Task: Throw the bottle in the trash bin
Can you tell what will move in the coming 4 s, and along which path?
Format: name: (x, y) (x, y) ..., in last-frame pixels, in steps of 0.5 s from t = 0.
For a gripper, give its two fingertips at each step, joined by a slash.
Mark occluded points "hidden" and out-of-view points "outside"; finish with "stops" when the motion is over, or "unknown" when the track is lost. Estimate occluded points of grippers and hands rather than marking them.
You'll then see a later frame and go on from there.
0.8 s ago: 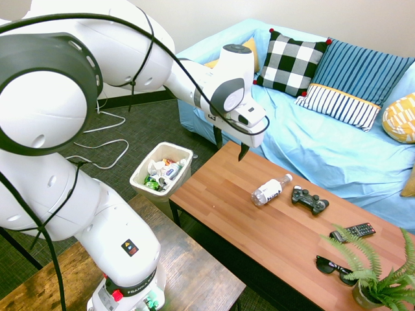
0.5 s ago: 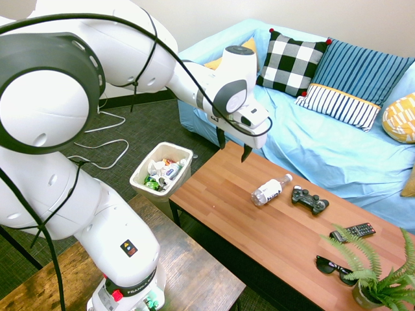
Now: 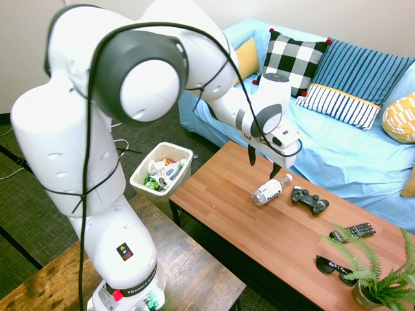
clear plastic bottle with white label: (271, 190) (271, 190) (271, 190) (271, 189) (265, 182) (242, 156) (208, 135) (173, 135) (170, 136)
gripper: (272, 178)/(255, 165) (280, 192)/(265, 180) (274, 200)/(260, 189) (272, 200)/(258, 188) (272, 199)/(262, 191) (274, 175)/(266, 169) (203, 137)/(194, 134) (170, 140)/(162, 138) (171, 140)/(164, 138)

